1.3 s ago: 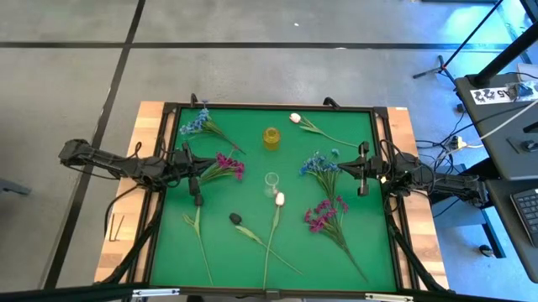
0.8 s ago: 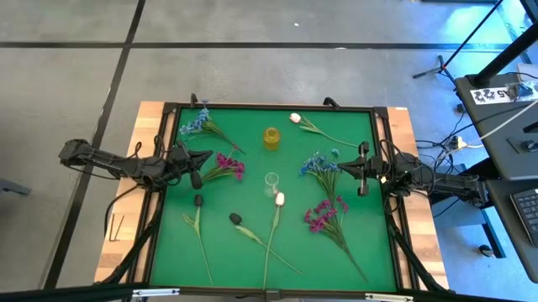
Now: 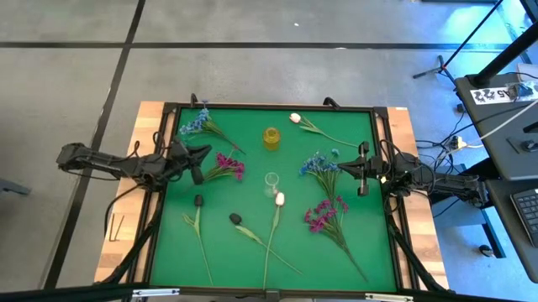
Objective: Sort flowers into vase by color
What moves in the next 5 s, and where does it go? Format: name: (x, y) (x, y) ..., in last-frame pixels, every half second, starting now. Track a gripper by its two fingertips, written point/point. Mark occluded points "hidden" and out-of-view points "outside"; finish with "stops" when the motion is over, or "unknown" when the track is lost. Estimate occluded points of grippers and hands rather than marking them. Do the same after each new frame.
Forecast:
purple flower bunch: (221, 170) (221, 170) (221, 170) (221, 170) (221, 170) (221, 170) (221, 170) (223, 172) (222, 171) (223, 168) (229, 159)
robot's left gripper: (211, 147)/(212, 148) (206, 144)/(209, 149) (209, 157)/(214, 164) (205, 169)/(210, 176) (203, 171)/(208, 178) (201, 173)/(207, 180) (202, 174)/(207, 182) (205, 177)/(209, 184) (206, 176)/(209, 181) (207, 176)/(207, 177) (215, 163)/(216, 164)

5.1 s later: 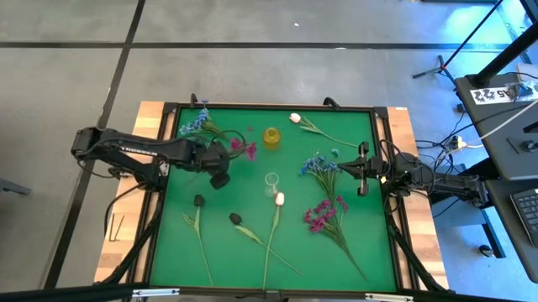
purple flower bunch: (230, 157) (245, 150) (259, 146) (263, 153) (274, 154) (277, 154) (279, 159) (285, 169) stops
robot's left gripper: (218, 162)/(219, 162) (230, 154)/(230, 155) (248, 157)/(248, 158) (259, 168)/(259, 169) (271, 164)/(271, 165) (272, 165)/(273, 167) (271, 163)/(272, 171) (254, 153)/(256, 165) (242, 165)/(243, 177) (236, 170)/(237, 181) (227, 161)/(228, 173)

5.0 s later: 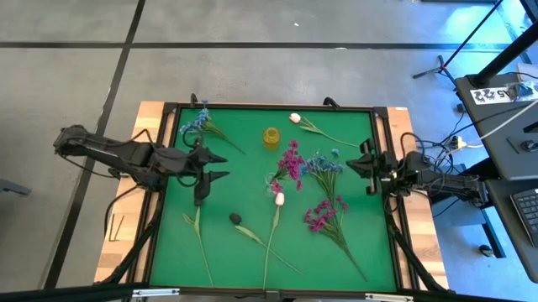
robot's left gripper: (227, 161)/(228, 173) (223, 157)/(226, 168) (223, 157)/(226, 168) (223, 155)/(226, 165) (239, 174)/(242, 184) (240, 184)/(244, 193) (239, 177)/(243, 186) (238, 192)/(241, 201) (244, 215)/(246, 225) (238, 207)/(242, 216) (237, 183)/(241, 193)
robot's right gripper: (347, 163)/(347, 163) (338, 163)/(338, 162) (329, 161)/(329, 161) (331, 169)/(331, 163) (334, 176)/(336, 170) (337, 185)/(338, 179) (335, 198)/(335, 190) (332, 205)/(333, 197) (332, 204)/(333, 196) (322, 211)/(322, 203) (307, 223)/(307, 215)

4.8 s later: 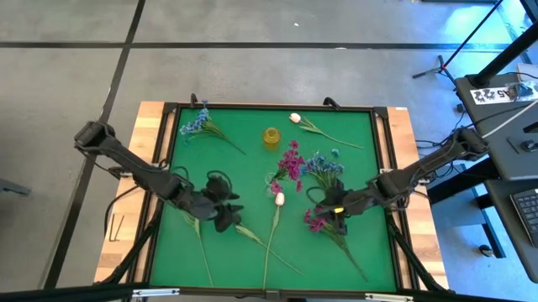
robot's left gripper: (239, 197)/(242, 207) (236, 179)/(240, 189) stops
robot's right gripper: (316, 216)/(316, 208) (294, 228)/(295, 221) (283, 217)/(285, 211) (279, 218)/(281, 211) (277, 216)/(278, 210) (277, 214)/(278, 214) (277, 218)/(278, 217) (276, 216)/(278, 206) (277, 214)/(279, 205) (278, 215)/(278, 214) (277, 216)/(277, 216)

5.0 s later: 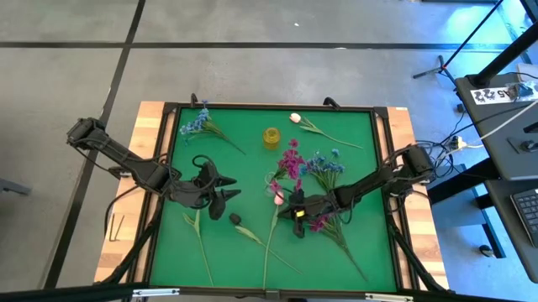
pale pink tulip: (272, 230) (276, 229) (282, 225) (283, 219) (286, 229) (287, 232) (286, 232) (289, 232) (295, 232) (298, 234) (301, 232)
robot's left gripper: (236, 182)/(240, 191) (237, 192)/(240, 201) (256, 217)/(258, 227) (266, 222)/(267, 230) stops
robot's right gripper: (277, 216)/(277, 216) (282, 218)/(282, 218) (288, 214)/(288, 214) (284, 213)/(284, 213) (286, 214)/(286, 214) (294, 222)/(296, 218) (286, 223)/(292, 212) (282, 223)/(288, 212) (286, 222)/(288, 218) (291, 223)/(291, 223) (300, 233)/(300, 233)

